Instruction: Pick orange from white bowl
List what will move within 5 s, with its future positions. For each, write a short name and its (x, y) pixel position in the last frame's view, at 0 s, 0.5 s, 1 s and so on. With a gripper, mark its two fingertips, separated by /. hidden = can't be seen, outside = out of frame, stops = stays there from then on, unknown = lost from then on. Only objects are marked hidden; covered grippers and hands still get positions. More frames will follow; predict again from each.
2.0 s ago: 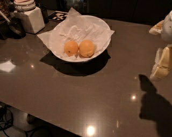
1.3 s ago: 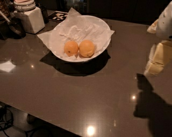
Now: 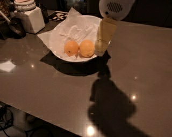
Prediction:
robot gripper: (99, 54)/(108, 22) (83, 49)/(91, 20) (72, 43)/(80, 19) (71, 43)/(80, 22) (74, 47)/(83, 28) (76, 49)/(85, 31) (78, 50)/(85, 33) (81, 50)/(87, 34) (85, 51)/(88, 35) (88, 53)/(90, 36) (90, 55)/(91, 37)

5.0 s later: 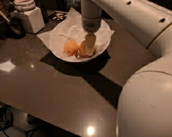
larger orange: (87, 48) (87, 48) (87, 48) (87, 48) (87, 48) (87, 48) (87, 48) (87, 48) (87, 48) (87, 47) (87, 43)
robot gripper: (90, 55)/(91, 37) (88, 54)/(88, 37) (87, 53)/(86, 37) (86, 53)/(85, 38) (85, 54)/(84, 39) (88, 56)/(86, 40) (89, 56)/(88, 41) (89, 56)/(87, 42) (89, 55)/(87, 41) (90, 54)/(88, 40) (91, 51)/(89, 35)

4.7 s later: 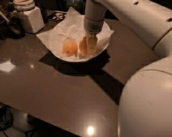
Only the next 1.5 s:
larger orange: (87, 46) (87, 41) (91, 41) (95, 42)
robot gripper: (91, 53)/(88, 39) (91, 50)/(89, 33) (94, 51)/(92, 31) (99, 55)/(97, 31)

